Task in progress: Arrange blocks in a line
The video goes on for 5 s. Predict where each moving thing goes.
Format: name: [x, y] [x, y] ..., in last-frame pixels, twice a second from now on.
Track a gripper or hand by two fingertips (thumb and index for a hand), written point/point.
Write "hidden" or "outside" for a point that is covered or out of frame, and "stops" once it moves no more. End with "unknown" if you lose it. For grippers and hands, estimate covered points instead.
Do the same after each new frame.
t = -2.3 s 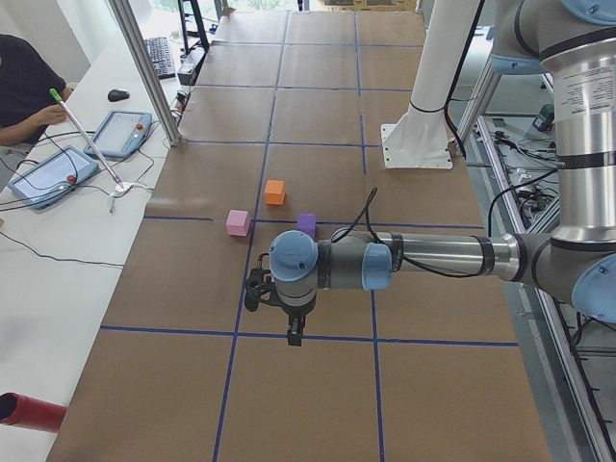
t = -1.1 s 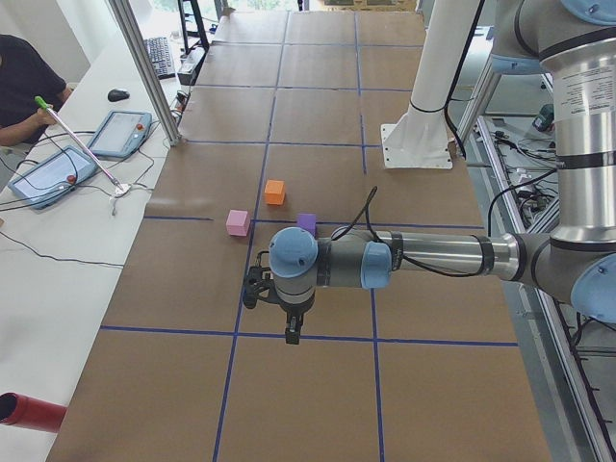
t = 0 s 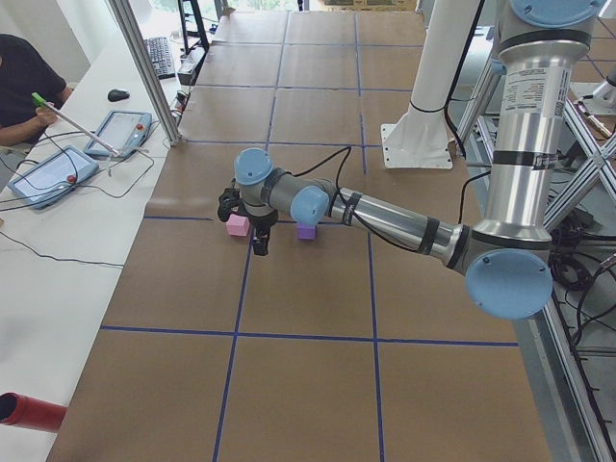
orange cube: hidden hidden [275, 192] [275, 192] [275, 192] [275, 192] [275, 192] [274, 193] [273, 195] [271, 197] [271, 204]
green-handled reacher stick: [79, 128] [64, 115] [51, 105] [60, 125] [69, 144] [69, 152] [75, 146] [84, 141] [89, 141] [94, 141] [96, 139]
black robot gripper: [260, 255]/[262, 249] [259, 229]/[261, 223] [258, 205]/[260, 199] [262, 201]/[264, 194] [266, 197]/[267, 190] [270, 197]/[271, 190] [272, 199]/[273, 191] [273, 201]/[274, 192] [272, 204]/[273, 194] [272, 206]/[273, 196] [272, 212]/[273, 202]

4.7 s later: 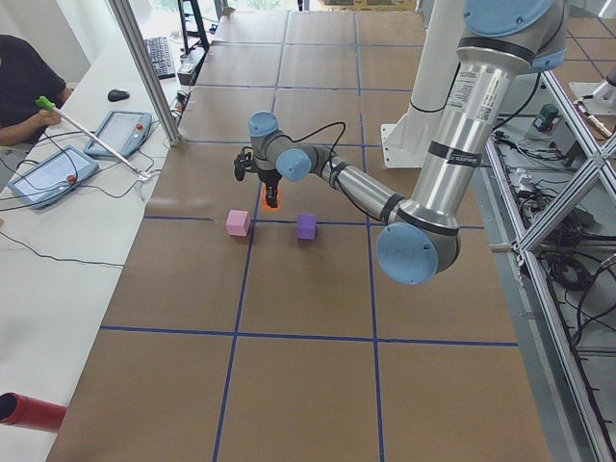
orange cube: [270, 198] [272, 208] [273, 218] [275, 225] stops
black robot gripper: [271, 207]/[272, 196] [272, 216]/[273, 205] [273, 226]/[275, 214] [274, 232]/[276, 221] [274, 233]/[276, 221] [274, 234]/[276, 222] [274, 236]/[276, 222] [273, 235]/[275, 223] [271, 235]/[273, 223] [264, 245]/[265, 234] [256, 255]/[258, 246]
person's hand: [55, 113]/[61, 117] [54, 111]/[60, 116] [53, 110]/[59, 115] [52, 109]/[58, 115] [53, 109]/[59, 115] [53, 109]/[59, 115] [53, 110]/[59, 115] [45, 107]/[57, 115] [36, 104]/[56, 114] stops

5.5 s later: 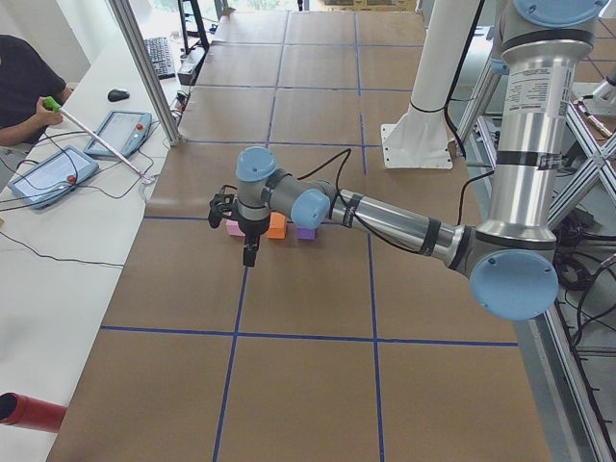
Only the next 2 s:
black robot gripper: [248, 267]/[250, 259] [264, 320]/[266, 312] [277, 335]/[279, 326] [289, 346]/[291, 337] [299, 355]/[300, 346]

